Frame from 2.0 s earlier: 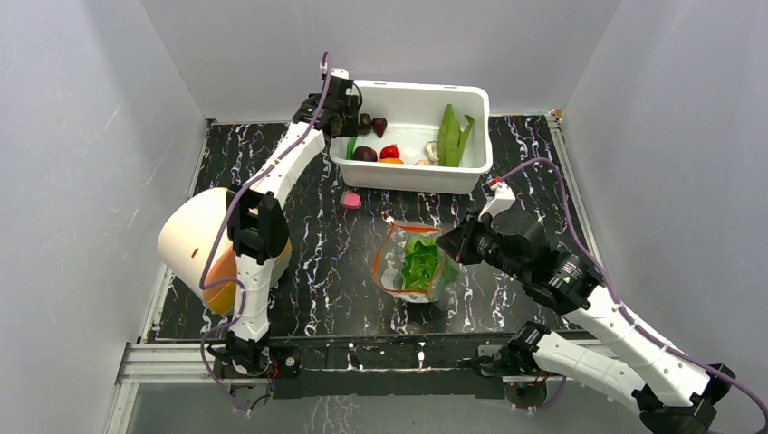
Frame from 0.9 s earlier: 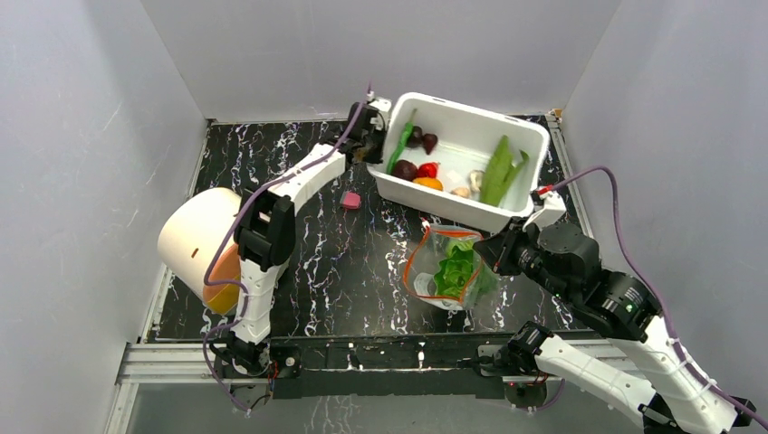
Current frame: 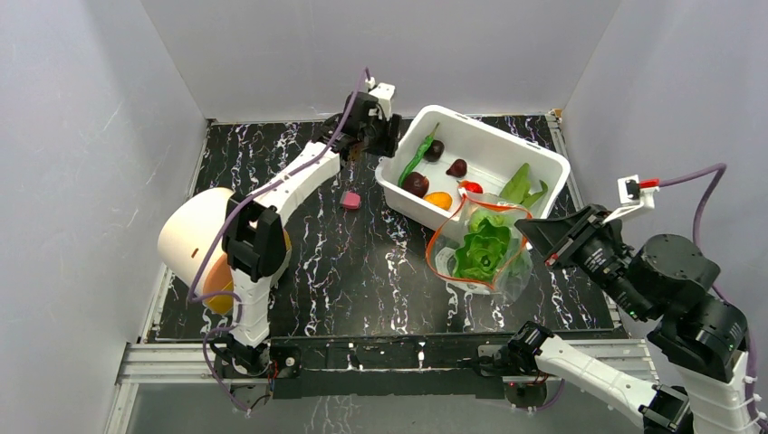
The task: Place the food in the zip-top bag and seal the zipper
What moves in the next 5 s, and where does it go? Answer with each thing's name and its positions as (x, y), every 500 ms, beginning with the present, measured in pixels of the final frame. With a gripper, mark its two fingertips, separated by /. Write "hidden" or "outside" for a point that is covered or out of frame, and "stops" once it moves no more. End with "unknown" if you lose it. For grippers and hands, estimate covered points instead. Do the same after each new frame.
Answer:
clear zip-top bag with orange zipper: (480, 248) (493, 241) (490, 243) (487, 245) (486, 245) (478, 252) (466, 259) (445, 262) (426, 264) (409, 264) (409, 261)
long green chili pepper: (419, 153) (419, 153) hidden hidden hidden hidden (421, 139) (412, 147) (400, 159) (394, 179) (397, 206)
robot's left gripper: (379, 140)/(396, 145) (414, 124)/(427, 129) (407, 155)/(423, 163) (412, 148)/(427, 157) (416, 155)/(420, 157) (423, 147)/(426, 148) (426, 127)/(429, 129) (403, 110)/(406, 112) (387, 136)/(390, 139) (398, 186)/(399, 191) (404, 207)/(404, 213)
robot's right gripper: (514, 221)/(514, 221) (529, 213)/(529, 213) (522, 213)/(522, 213) (518, 214)/(518, 214) (518, 214)/(518, 214) (504, 222)/(504, 222) (483, 231)/(483, 231) (453, 240)/(453, 240) (434, 240)/(434, 240) (421, 232)/(421, 232) (416, 228)/(416, 228)

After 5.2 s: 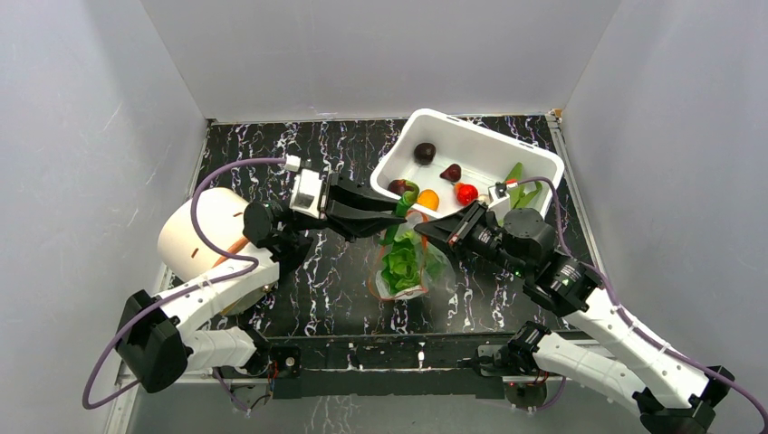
clear zip-top bag with orange zipper: (409, 260) (404, 263) (401, 263) (403, 260) (404, 258) (401, 257) (398, 256) (395, 255) (392, 254) (392, 260) (391, 264)
long green chili pepper: (398, 216) (403, 225) (404, 237) (402, 254) (393, 278) (379, 289) (377, 285) (374, 285) (372, 286) (374, 293) (371, 296)
robot's left gripper: (405, 208)/(405, 214) (409, 220)/(408, 226) (414, 227)/(413, 233) (405, 225)/(403, 258) (406, 247)/(398, 276) (395, 258)/(384, 288) (377, 277)/(365, 305) (382, 286)/(372, 307) (381, 295)/(381, 296) (387, 271)/(382, 285) (371, 274)/(362, 299)
robot's right gripper: (415, 229)/(415, 229) (412, 231)/(412, 231) (414, 231)/(414, 231) (414, 229)/(414, 229) (410, 229)/(410, 229) (403, 231)/(403, 231) (400, 229)/(400, 229) (395, 225)/(395, 225) (395, 225)/(395, 225) (396, 237)/(396, 237) (395, 237)/(395, 237)

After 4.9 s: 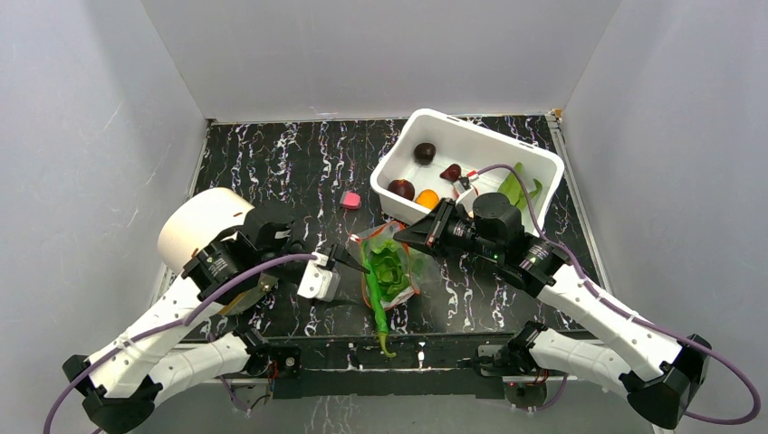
clear zip-top bag with orange zipper: (392, 264) (391, 264) (391, 263) (389, 261) (388, 262) (386, 261) (379, 253) (371, 250) (370, 255) (367, 257) (359, 251)
long green chili pepper: (376, 299) (371, 295) (370, 296) (370, 297) (369, 299) (371, 297) (379, 284) (382, 273) (378, 271) (375, 268) (372, 260)
robot's left gripper: (369, 275)/(361, 300) (372, 292)/(362, 315) (375, 299)/(363, 322) (378, 303)/(368, 321) (380, 303)/(368, 322) (385, 294)/(384, 295) (382, 282)/(382, 283) (385, 277)/(385, 279) (376, 267)/(376, 268) (372, 264)/(372, 265) (372, 260)/(372, 261)
robot's right gripper: (395, 237)/(395, 237) (393, 236)/(393, 236) (392, 235)/(392, 235) (389, 233)/(389, 233) (389, 233)/(389, 233) (389, 244)/(389, 244) (397, 258)/(397, 258) (398, 263)/(398, 263) (399, 265)/(399, 265) (396, 262)/(396, 262) (389, 253)/(389, 253)

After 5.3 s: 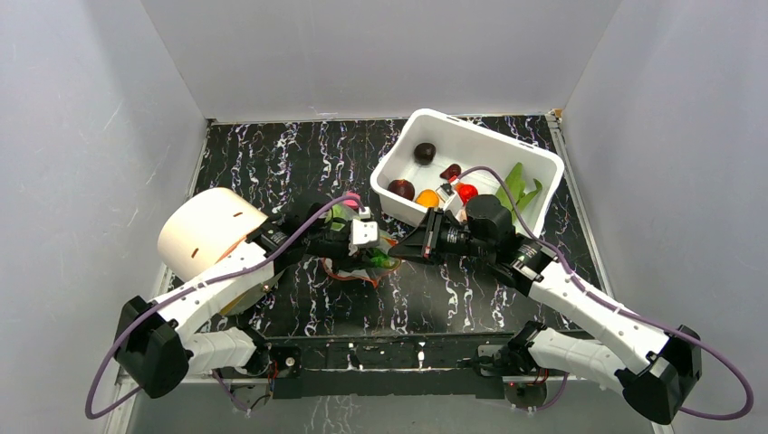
clear zip-top bag with orange zipper: (354, 247) (398, 279) (404, 287) (403, 273) (397, 270) (394, 272) (395, 272) (398, 272) (417, 271) (417, 279) (424, 287)
long green chili pepper: (370, 255) (380, 263) (389, 242) (377, 245) (374, 285) (370, 283) (371, 283) (375, 270) (393, 203) (404, 172) (440, 201)
robot's left gripper: (372, 260)/(372, 261) (359, 236)/(365, 255) (345, 220)/(357, 235) (352, 209)/(369, 223) (365, 220)/(379, 235) (357, 270)/(352, 304) (367, 281)/(360, 309) (374, 268)/(374, 271) (392, 173)/(393, 176) (424, 157)/(425, 159) (438, 176)/(450, 191)
robot's right gripper: (389, 253)/(389, 253) (389, 248)/(389, 248) (392, 244)/(392, 244) (402, 244)/(402, 244) (403, 247)/(403, 247) (401, 246)/(401, 246) (400, 246)/(400, 246) (405, 251)/(405, 251) (436, 262)/(436, 262) stops

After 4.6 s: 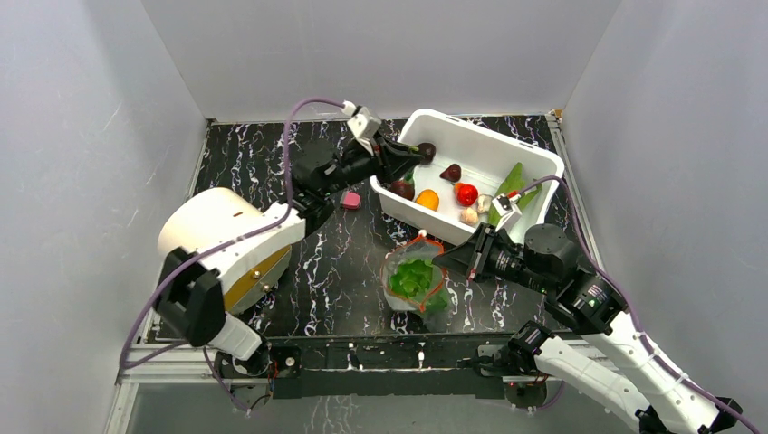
clear zip-top bag with orange zipper: (416, 281) (426, 287) (406, 277) (386, 266) (366, 255) (353, 264) (358, 261) (360, 256) stops
long green chili pepper: (406, 169) (445, 206) hidden hidden hidden (482, 224) stops
dark red fig: (451, 173) (451, 173) hidden hidden hidden hidden hidden hidden hidden hidden (434, 161)
robot's left gripper: (420, 152)/(421, 155) (441, 173)/(452, 189) (374, 175)/(395, 185) (353, 232)/(377, 238) (365, 239)/(365, 239) (357, 228)/(357, 228) (358, 231)/(358, 231) (357, 227)/(357, 227) stops
robot's right gripper: (433, 261)/(433, 261) (435, 259)/(435, 259) (424, 236)/(424, 236) (407, 223)/(407, 223) (405, 223)/(406, 224) (401, 174)/(424, 176) (433, 174)/(455, 174) (439, 168)/(459, 168) (443, 167)/(459, 167) (447, 167)/(455, 167) (449, 149)/(458, 150)

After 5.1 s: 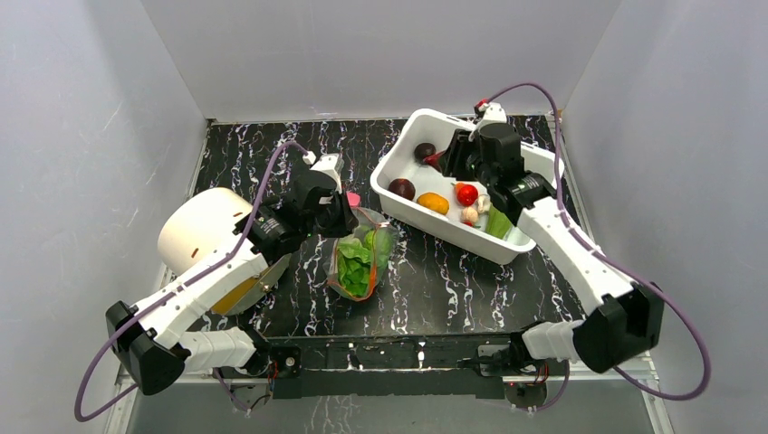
dark red fig: (434, 161) (402, 205) (374, 233) (364, 268) (362, 283) (360, 286) (359, 288) (355, 292) stops
robot's right gripper: (440, 160)/(449, 161) (406, 205)/(412, 203) (376, 236)/(380, 233) (365, 251)/(375, 247) (363, 232)/(376, 227) (384, 174)/(401, 172) (413, 165)/(433, 165) (415, 157)/(437, 156) (414, 148)/(439, 147) (414, 146)/(432, 144) (414, 147)/(431, 145)

